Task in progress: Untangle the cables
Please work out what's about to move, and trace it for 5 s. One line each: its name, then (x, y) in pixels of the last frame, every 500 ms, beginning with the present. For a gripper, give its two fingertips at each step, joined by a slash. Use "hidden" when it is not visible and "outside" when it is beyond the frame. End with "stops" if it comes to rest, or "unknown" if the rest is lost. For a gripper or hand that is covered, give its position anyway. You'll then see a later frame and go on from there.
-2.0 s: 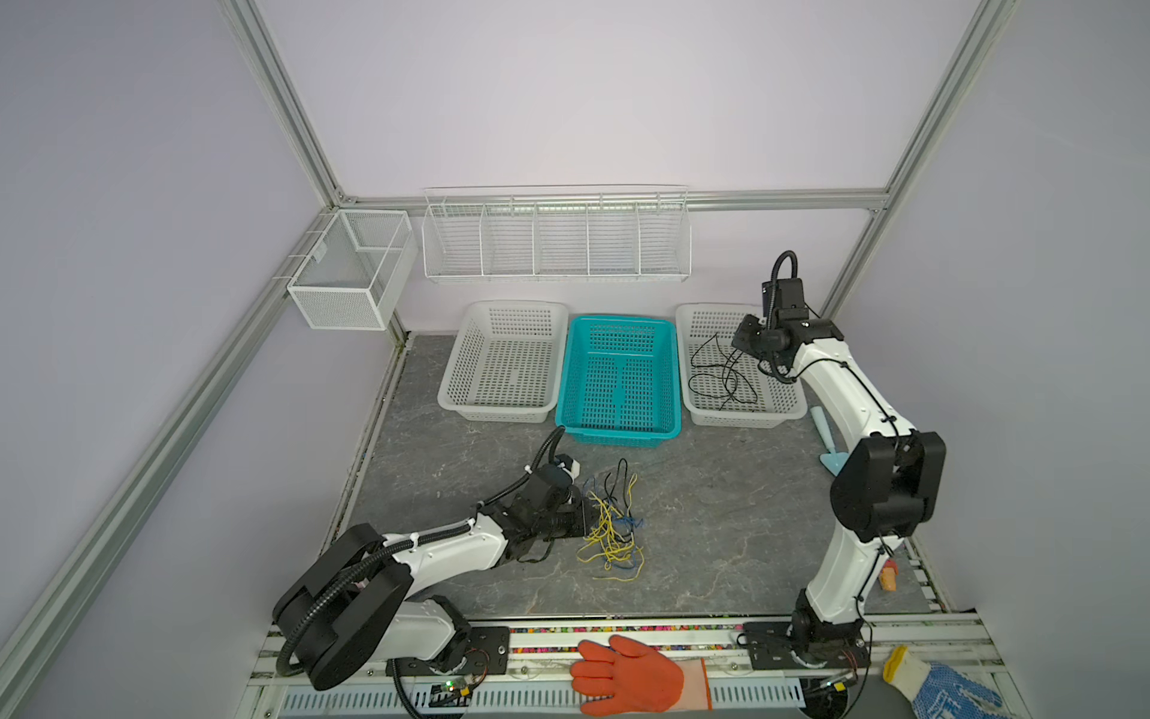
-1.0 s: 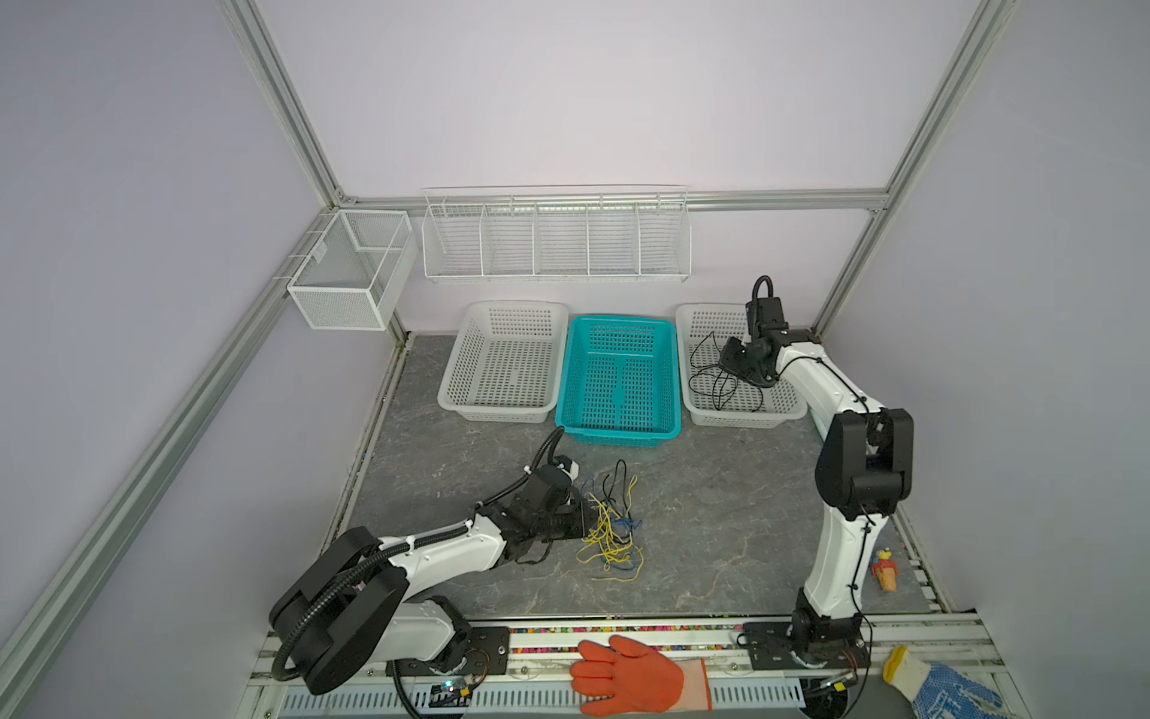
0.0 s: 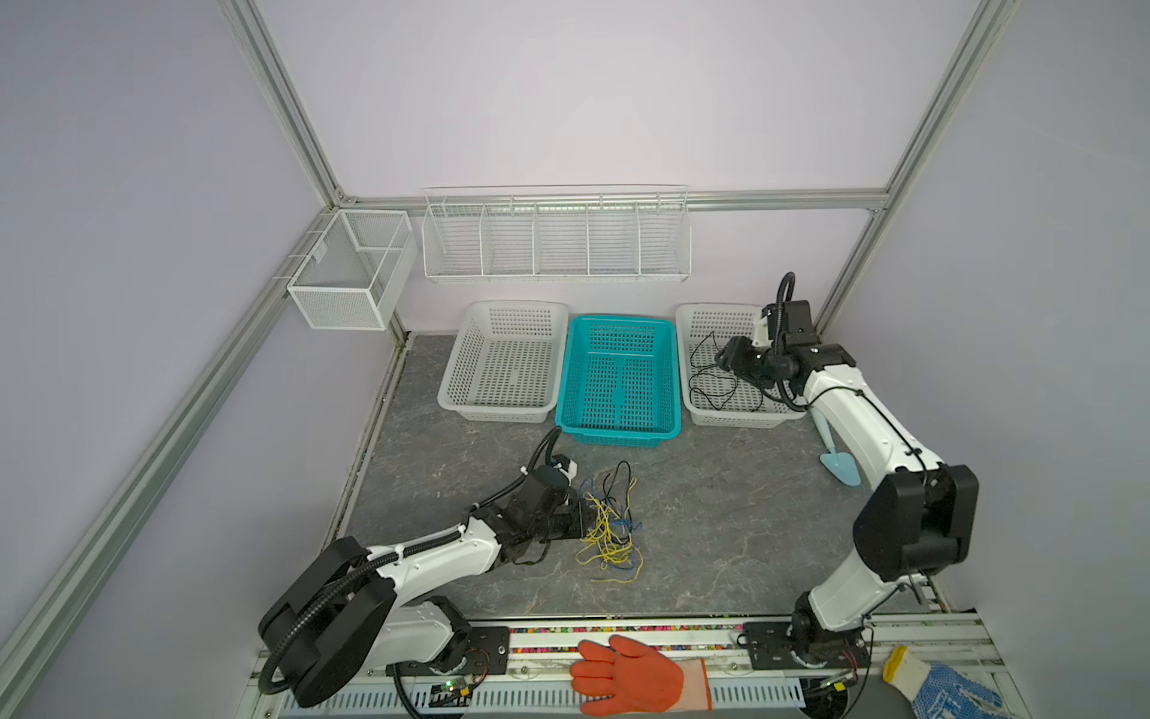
black cable: (615, 491) (607, 489) (607, 489) (607, 491) (607, 490) (618, 482) (640, 468) (697, 407) (719, 424) (741, 408) (738, 374)
right gripper: (715, 356)/(724, 368) (645, 428)/(668, 444) (598, 466)/(618, 478) (593, 471)/(609, 484) (605, 461)/(608, 466) (634, 442)/(637, 447) (677, 420)/(681, 426) (725, 389)/(729, 395) (742, 377)/(746, 383) (743, 363)/(747, 368) (749, 319)/(753, 324)

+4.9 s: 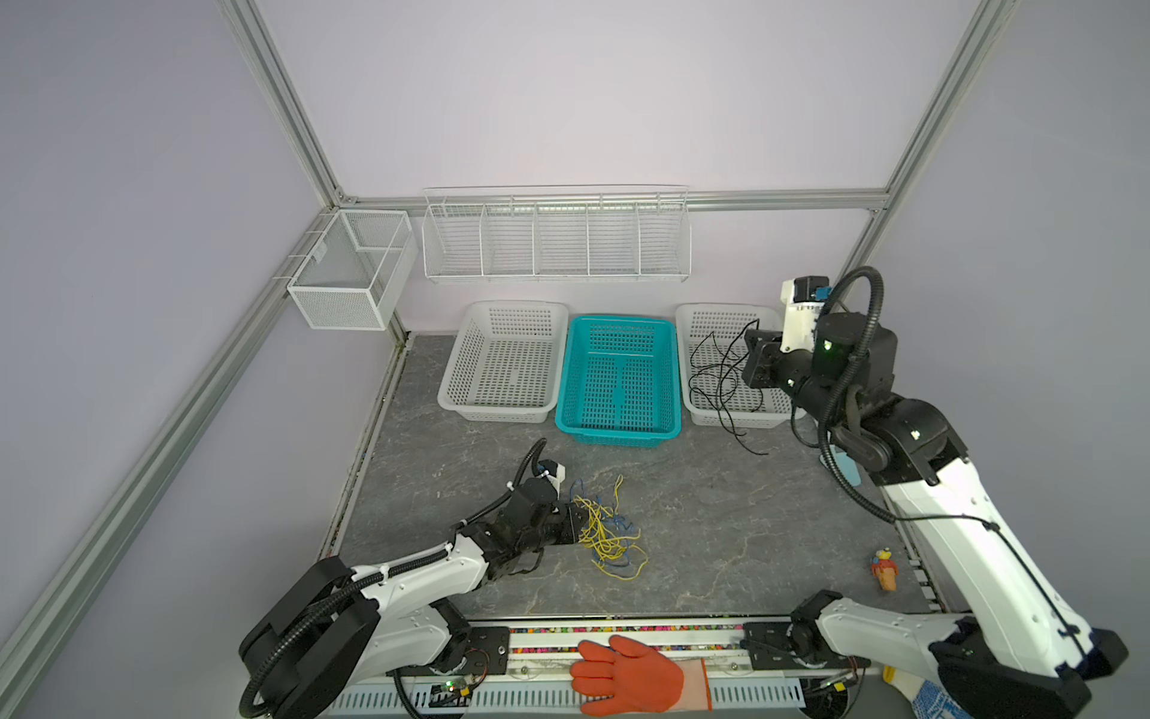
black cable: (737, 383) (740, 349) (736, 357) (733, 364) (730, 369) stops
yellow cable: (598, 527) (598, 527) (596, 527) (595, 527) (595, 526) (595, 525) (601, 514) (605, 511) (606, 512) (606, 502) (609, 494)
yellow cable: (607, 532) (607, 532) (606, 533) (606, 534) (606, 534) (606, 532) (609, 522) (612, 520) (613, 521) (613, 518) (616, 509)
blue cable: (615, 527) (615, 527) (612, 524) (609, 521) (609, 521) (609, 520) (613, 507) (617, 505) stops
right gripper: (746, 333)/(749, 338) (758, 282)/(762, 286) (749, 298)/(753, 302) (742, 314)/(746, 317) (737, 326)/(742, 334) (728, 332)/(740, 348) (652, 418)/(669, 433) (603, 473)/(619, 487) (591, 485)/(602, 498) (620, 478)/(624, 484) (632, 469)/(636, 475)

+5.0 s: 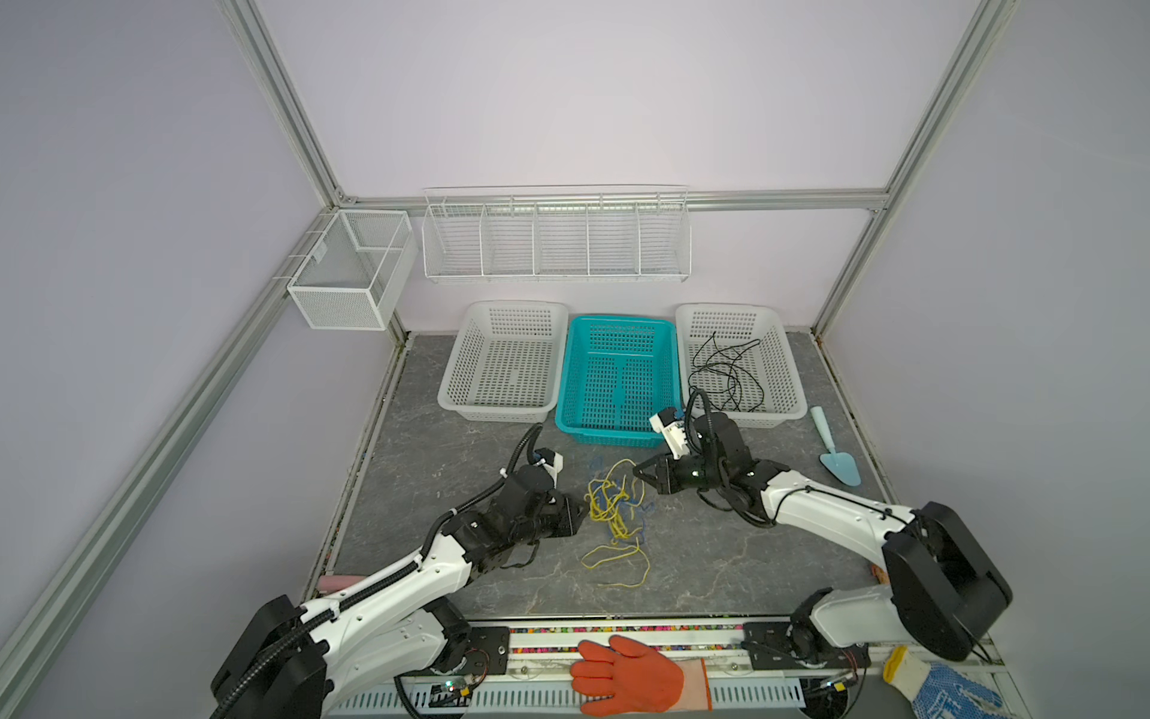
yellow cable: (609, 494) (612, 488) (604, 492) (604, 497) (589, 494) (576, 495) (565, 489) (551, 478) (548, 461) (559, 444) (575, 417)
yellow cable: (616, 509) (621, 501) (615, 503) (615, 509) (612, 500) (611, 492) (615, 482) (618, 477) (602, 485) (593, 485) (552, 504)
yellow cable: (622, 502) (625, 496) (620, 498) (620, 502) (636, 486) (660, 477) (678, 476) (675, 479) (627, 492) (622, 493) (592, 494)
blue cable: (624, 502) (626, 497) (622, 501) (616, 500) (613, 497) (627, 495) (648, 491) (652, 489) (609, 494) (604, 498) (590, 499)
left gripper: (586, 505)/(584, 521) (592, 513)/(587, 529) (598, 509)/(591, 527) (592, 510)/(590, 518) (573, 510)/(571, 516) (551, 512)/(549, 517) (530, 508)/(529, 513) (512, 497)/(512, 502) (514, 476)/(514, 481) (525, 453)/(525, 458) (541, 426)/(541, 432)
right gripper: (632, 469)/(636, 475) (630, 468)/(633, 473) (621, 472)/(624, 478) (623, 476)/(626, 481) (662, 461)/(666, 466) (702, 455)/(706, 461) (723, 459)/(726, 464) (716, 457)/(719, 463) (688, 455)/(699, 472) (641, 458)/(667, 484) (639, 451)/(666, 485)

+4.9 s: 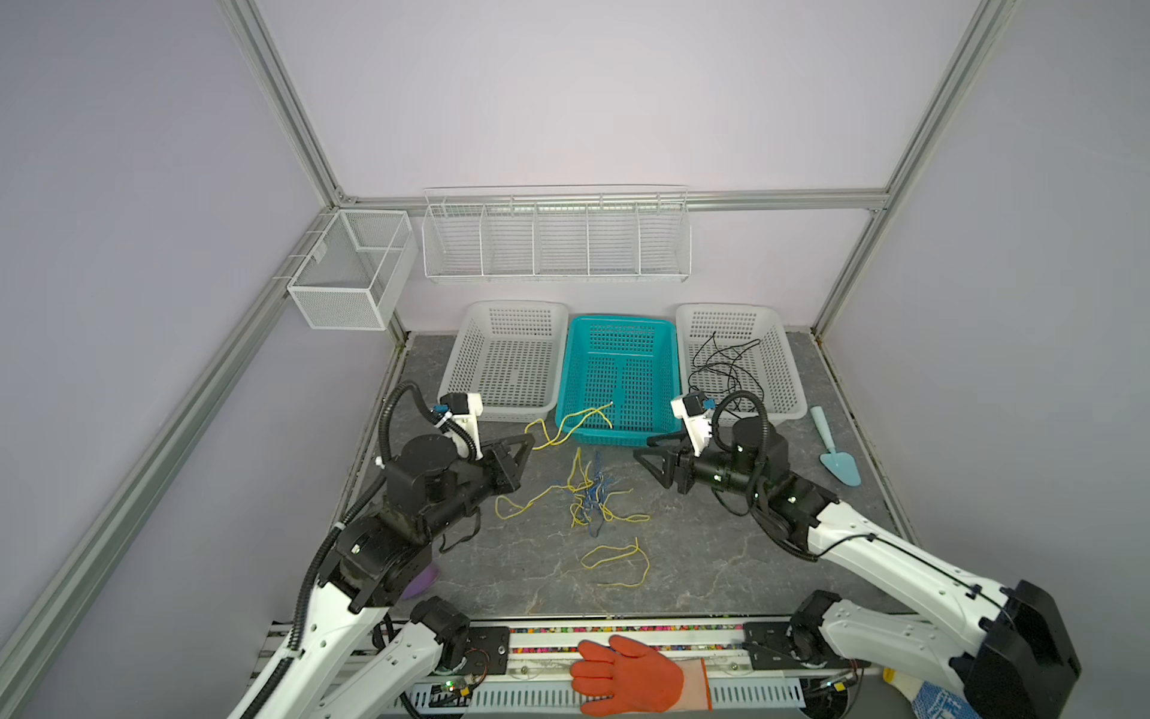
yellow cable: (568, 426) (602, 379) (605, 395) (608, 410) stops
yellow cable: (553, 498) (544, 528) stops
yellow cable: (597, 494) (573, 491) stops
left gripper: (534, 437)/(534, 442) (568, 385)/(568, 392) (582, 376)/(582, 389) (596, 368)/(596, 385) (585, 368)/(585, 389) (547, 399)/(547, 428) (523, 404)/(526, 440) stops
right gripper: (632, 451)/(661, 484) (663, 451)/(685, 489) (668, 448)/(688, 486) (673, 445)/(691, 484) (670, 464)/(690, 500) (666, 509)/(691, 537) (654, 550)/(677, 570) (632, 561)/(645, 581) (633, 559)/(643, 577) (636, 563)/(641, 572) (650, 553)/(656, 564)

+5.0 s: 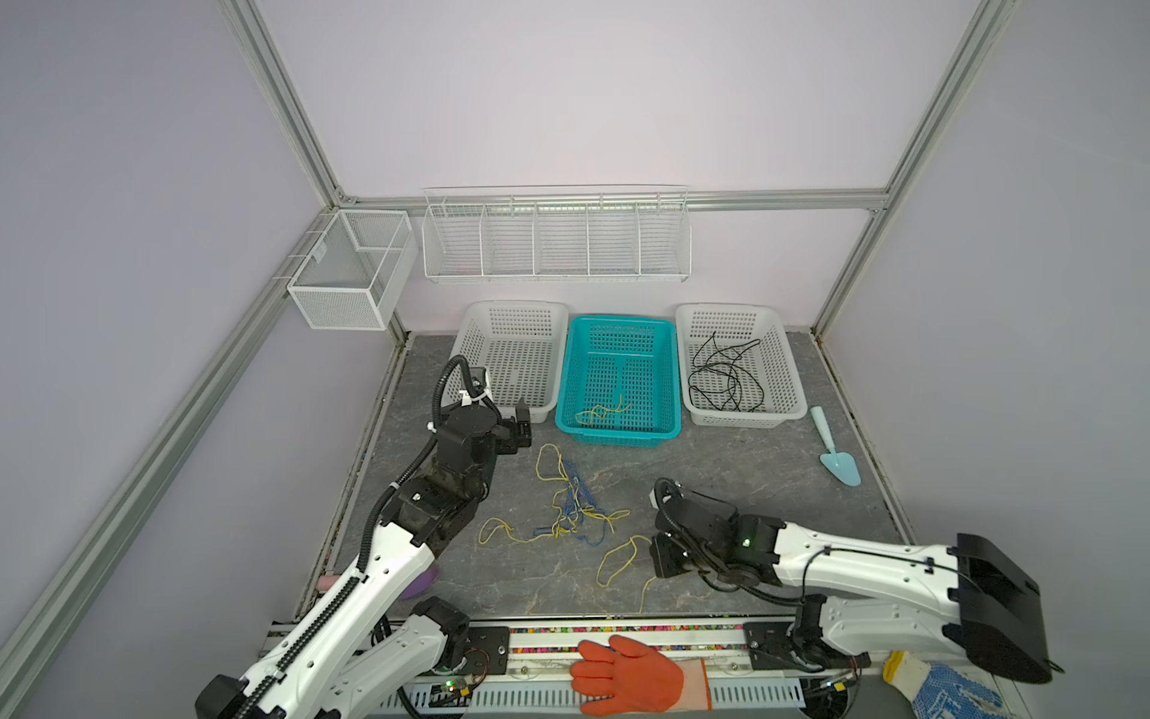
yellow cable: (627, 566) (653, 473) (639, 407) (629, 401) stops
yellow cable: (544, 528) (544, 528) (544, 528) (544, 528) (544, 528) (544, 528) (544, 528) (547, 512) (564, 487) (584, 477) (592, 491)
yellow cable: (573, 491) (573, 491) (573, 491) (573, 491) (573, 491) (573, 491) (573, 491) (575, 482) (589, 462) (606, 450) (605, 464)
blue cable: (580, 503) (580, 503) (580, 503) (580, 503) (580, 503) (580, 503) (580, 503) (581, 493) (592, 477) (609, 470) (611, 477)
left gripper: (523, 403)/(526, 439) (523, 404)/(526, 440) (527, 407)/(529, 442) (528, 408)/(530, 442) (530, 409)/(532, 443) (532, 410)/(534, 444) (534, 410)/(534, 444) (535, 411)/(535, 445) (543, 425)/(543, 451) (580, 422)/(569, 454) (594, 464)/(583, 490)
right gripper: (650, 554)/(656, 564) (674, 461)/(678, 469) (658, 393)/(660, 400) (641, 375)/(645, 388) (625, 425)/(638, 440) (607, 483)/(626, 499) (592, 516)/(608, 530) (595, 511)/(603, 521) (608, 495)/(613, 501) (626, 490)/(629, 495) (629, 500)/(633, 506)

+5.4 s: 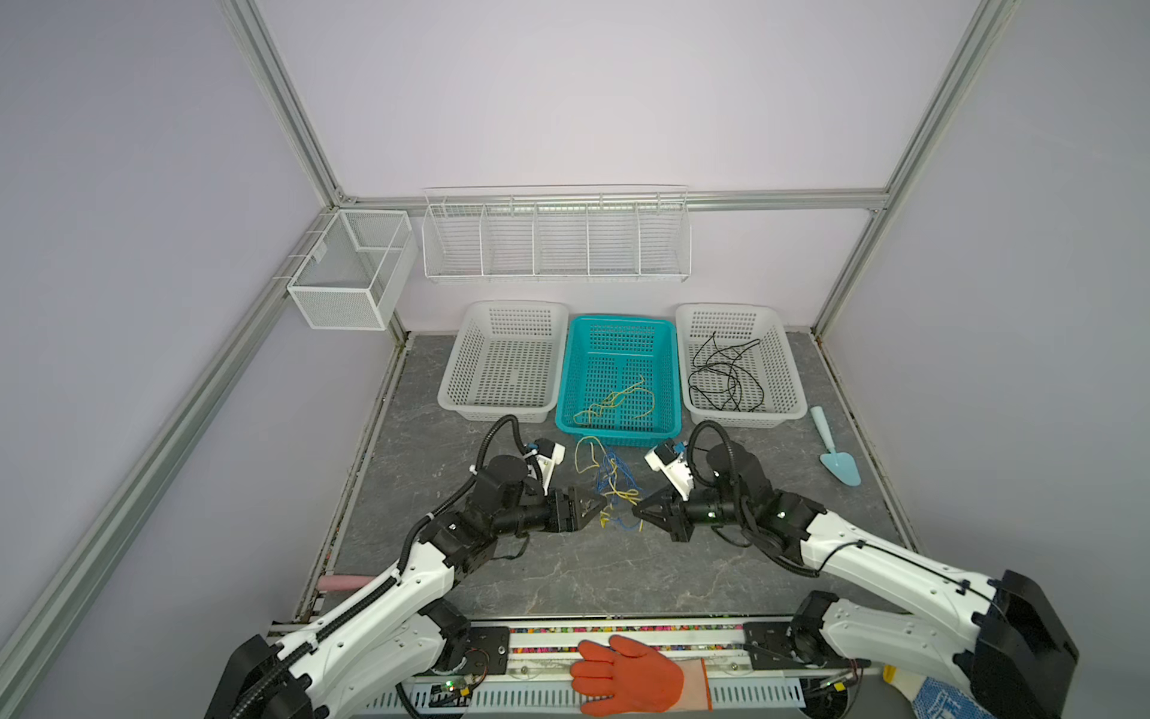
yellow cable: (598, 502) (597, 508) (586, 524) (579, 536) (587, 542) (594, 544) (598, 541) (601, 528) (602, 505) (595, 496) (593, 498)
yellow cable: (604, 475) (601, 481) (601, 494) (605, 508) (617, 517) (630, 521) (638, 518) (649, 508) (668, 498) (667, 492) (654, 489)
blue cable: (613, 484) (610, 489) (609, 503) (608, 516) (619, 524) (628, 530) (632, 535) (644, 534) (663, 521) (642, 516) (629, 512)
left gripper: (606, 498)/(595, 519) (603, 506)/(595, 521) (601, 513)/(597, 520) (597, 520)/(595, 525) (606, 525)/(603, 533) (613, 528)/(610, 537) (616, 528)/(613, 535) (610, 523)/(609, 529) (591, 510)/(589, 516) (572, 501)/(570, 507) (570, 498)/(568, 505)
right gripper: (632, 509)/(636, 514) (629, 513)/(632, 518) (626, 517)/(629, 522) (625, 512)/(636, 526) (622, 512)/(634, 528) (621, 513)/(631, 527) (626, 508)/(632, 516) (653, 491)/(657, 496) (710, 473)/(713, 478) (698, 480)/(707, 492) (677, 482)/(694, 505)

